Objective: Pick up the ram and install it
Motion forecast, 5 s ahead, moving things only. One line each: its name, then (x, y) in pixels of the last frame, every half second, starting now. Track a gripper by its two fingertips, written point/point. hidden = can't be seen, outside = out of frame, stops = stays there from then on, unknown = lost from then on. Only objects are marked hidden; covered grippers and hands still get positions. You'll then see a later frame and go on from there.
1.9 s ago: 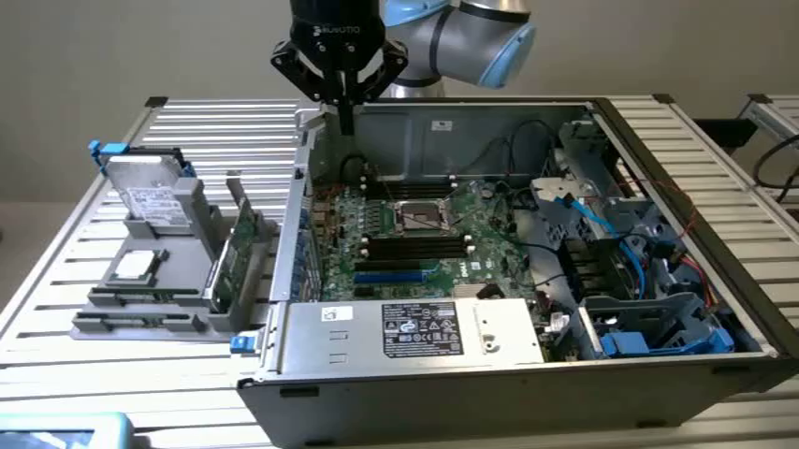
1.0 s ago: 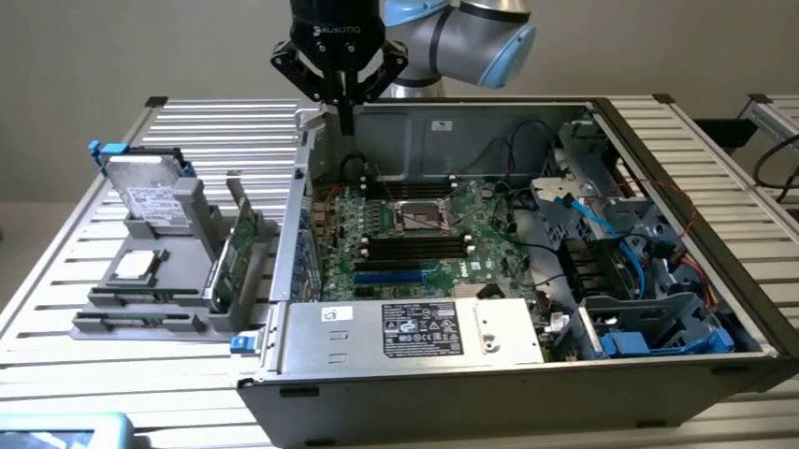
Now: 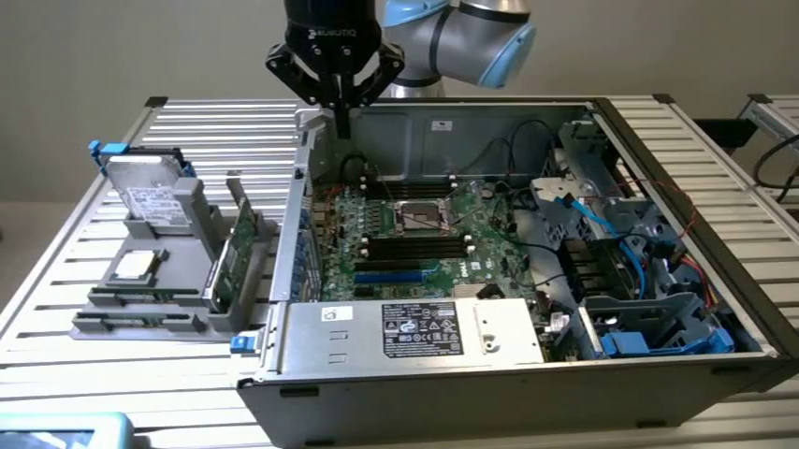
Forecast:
gripper: (342, 134)/(342, 134) (328, 137)/(327, 137) (311, 139)/(310, 139) (292, 142)/(292, 142) (279, 148)/(279, 148) (271, 157)/(270, 157) (259, 165)/(259, 165) (247, 175)/(247, 175) (232, 187)/(231, 187) (219, 197)/(218, 197) (206, 206)/(206, 206)

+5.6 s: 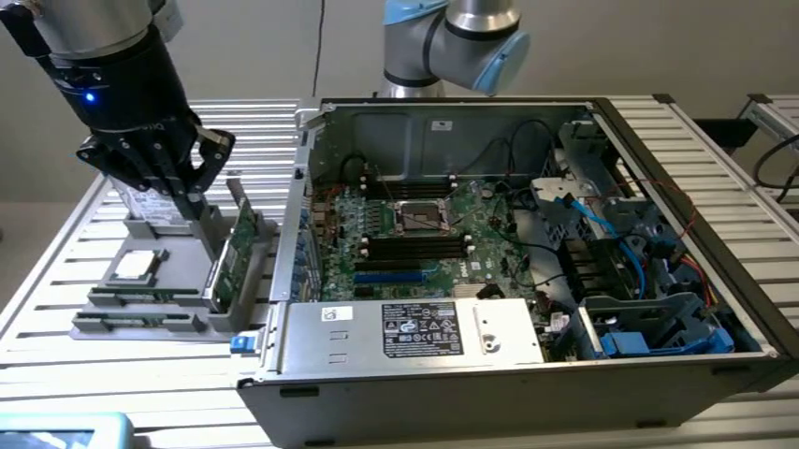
gripper: (192, 216)/(192, 216) (175, 219)/(175, 219) (155, 221)/(155, 221) (145, 223)/(144, 223) (136, 228)/(136, 228) (123, 231)/(122, 231) (111, 233)/(111, 233) (107, 234)/(106, 234) stops

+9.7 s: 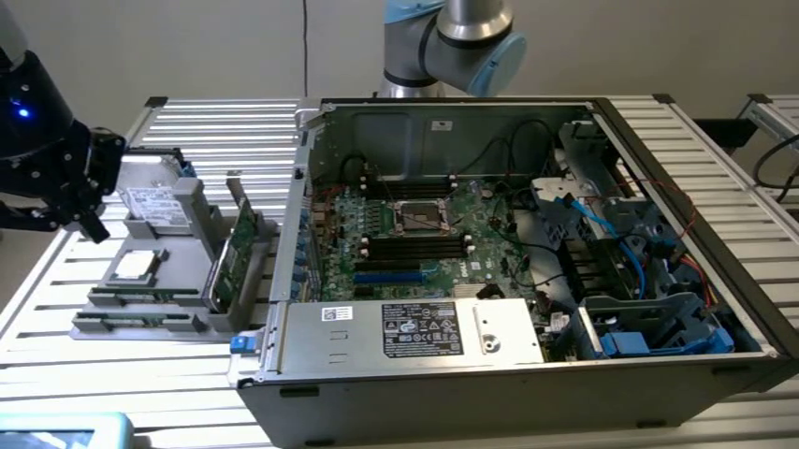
gripper: (98, 238)/(97, 238) (97, 238)/(97, 239) (100, 238)/(99, 239) (103, 238)/(102, 239) (105, 237)/(105, 237) (106, 236)/(105, 237) (105, 237)/(105, 237) (105, 237)/(105, 237) (106, 234)/(103, 240) (110, 231)/(101, 248) (110, 238)/(102, 254)

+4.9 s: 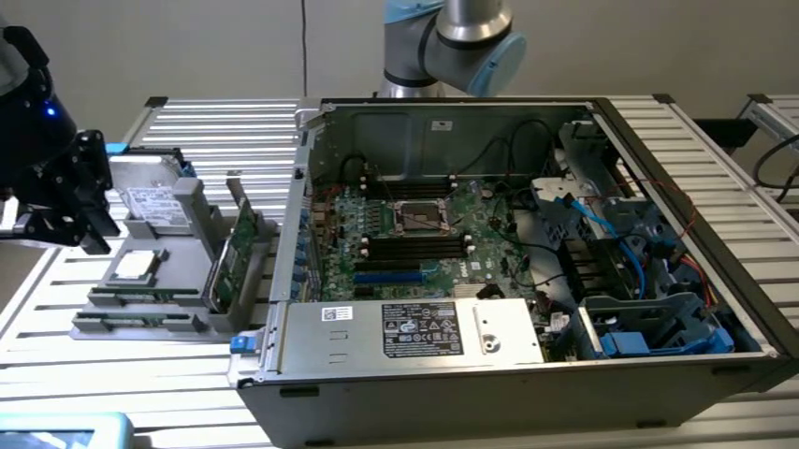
gripper: (110, 236)/(101, 253) (113, 242)/(105, 259) (117, 248)/(108, 266) (120, 254)/(109, 277) (124, 263)/(113, 286) (132, 268)/(121, 291) (136, 273)/(125, 296) (138, 277)/(127, 300) (141, 282)/(131, 305) (144, 287)/(134, 309) (147, 291)/(138, 314)

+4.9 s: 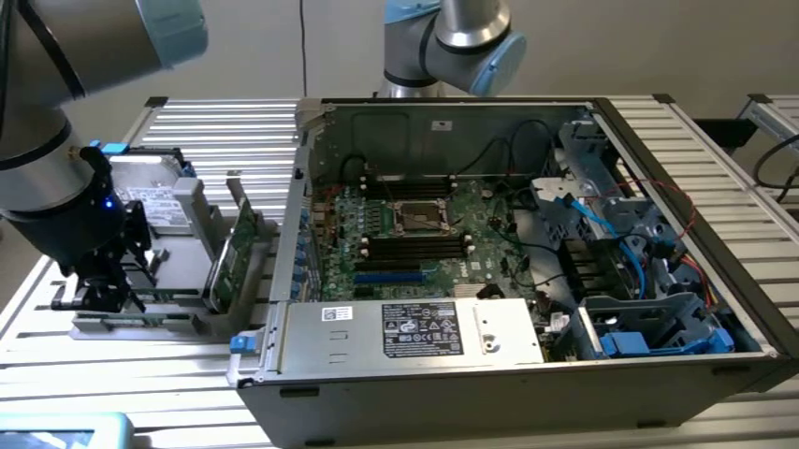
green RAM stick: (136, 321) (136, 321) (136, 321) (136, 321) (136, 321) (136, 321) (136, 321) (134, 317) (131, 311) (121, 300) (111, 290)
gripper: (147, 290)/(137, 313) (149, 295)/(139, 317) (150, 299)/(141, 321) (153, 303)/(144, 325) (153, 306)/(144, 328) (155, 308)/(146, 330) (155, 310)/(147, 330) (152, 319)/(151, 322) (144, 310)/(143, 313) (136, 301)/(135, 303) (127, 290)/(125, 292)

